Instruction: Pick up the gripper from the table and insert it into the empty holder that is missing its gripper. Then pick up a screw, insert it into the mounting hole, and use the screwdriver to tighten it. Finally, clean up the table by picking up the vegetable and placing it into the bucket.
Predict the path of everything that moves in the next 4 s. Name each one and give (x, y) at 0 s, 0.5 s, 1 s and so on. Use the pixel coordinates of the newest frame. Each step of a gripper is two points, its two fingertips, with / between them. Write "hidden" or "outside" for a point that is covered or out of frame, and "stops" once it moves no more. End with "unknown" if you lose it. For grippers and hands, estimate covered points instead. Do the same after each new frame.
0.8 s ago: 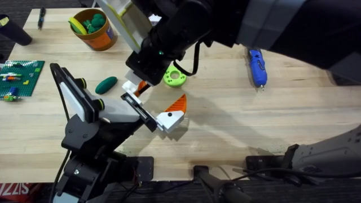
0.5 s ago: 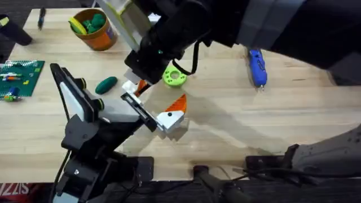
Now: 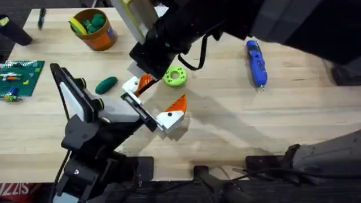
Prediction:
right gripper: (135, 76)/(147, 83) (130, 81)/(142, 87) (131, 82)/(142, 88) (132, 82)/(143, 88) (132, 83)/(143, 88) (131, 85)/(143, 88) (129, 87)/(142, 87) (126, 89)/(142, 85) (124, 90)/(142, 84)

